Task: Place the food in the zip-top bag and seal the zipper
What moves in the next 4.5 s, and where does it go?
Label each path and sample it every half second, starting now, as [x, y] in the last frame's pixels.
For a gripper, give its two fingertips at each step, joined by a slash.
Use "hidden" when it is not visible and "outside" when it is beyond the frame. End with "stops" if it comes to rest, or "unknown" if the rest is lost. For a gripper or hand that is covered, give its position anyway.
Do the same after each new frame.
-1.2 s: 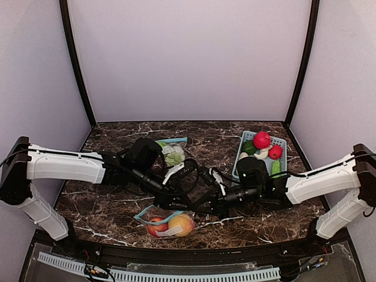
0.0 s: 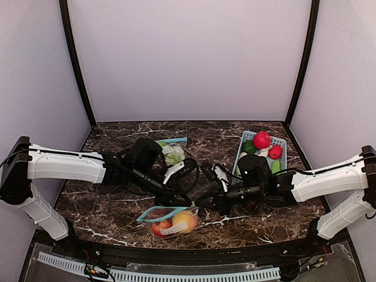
zip-top bag with red and yellow fruit: [171, 221] [179, 217] [192, 211] [202, 203] [207, 202] [201, 199] [195, 190] [193, 185] stops
robot's left gripper: [190, 204]/[190, 205] [190, 202]/[190, 204] [187, 205]/[187, 206] [183, 204]/[183, 205] [182, 202]/[182, 203] [178, 198]/[179, 199] [167, 175]/[176, 179] [143, 150]/[158, 153] [92, 152]/[110, 146] [68, 155]/[89, 150]
robot's right gripper: [196, 202]/[196, 202] [204, 196]/[204, 196] [217, 190]/[217, 189] [229, 183]/[229, 182] [232, 181]/[232, 181] [225, 183]/[225, 183] [209, 178]/[222, 173] [218, 160]/[237, 158] [260, 151]/[278, 156] [279, 149]/[298, 151]

